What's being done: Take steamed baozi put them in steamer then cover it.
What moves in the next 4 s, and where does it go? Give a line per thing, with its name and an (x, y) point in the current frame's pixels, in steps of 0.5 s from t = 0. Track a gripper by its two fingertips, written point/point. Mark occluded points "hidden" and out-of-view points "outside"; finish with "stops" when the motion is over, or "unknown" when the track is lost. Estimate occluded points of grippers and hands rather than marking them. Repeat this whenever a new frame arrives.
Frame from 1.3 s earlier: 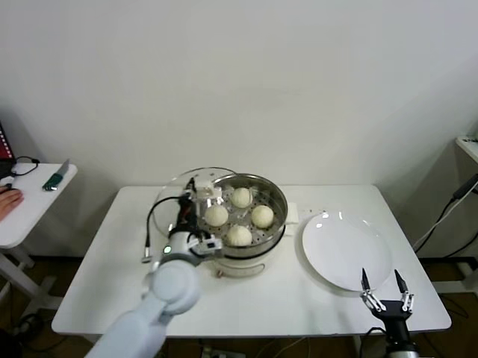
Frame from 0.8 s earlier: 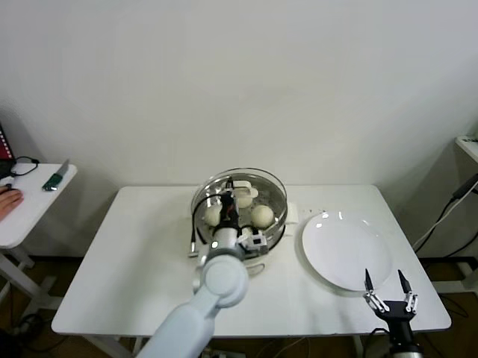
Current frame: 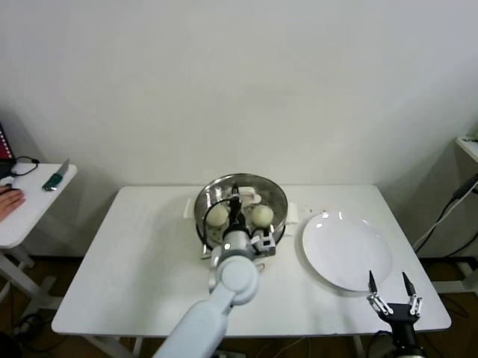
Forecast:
robot's left gripper: (235, 183)/(235, 185) (230, 183)/(231, 185) (231, 185)/(232, 187) (232, 180)/(234, 191) (233, 176)/(239, 197) (205, 179)/(219, 201) (146, 205)/(177, 217) (125, 245)/(158, 246) (114, 263)/(148, 260)
robot's right gripper: (404, 273)/(370, 271) (404, 275)/(370, 272) (404, 276)/(370, 273) (404, 275)/(370, 272) (401, 273)/(368, 270) (398, 272)/(365, 269) (395, 271)/(363, 267) (393, 276)/(361, 271) (390, 276)/(359, 271)

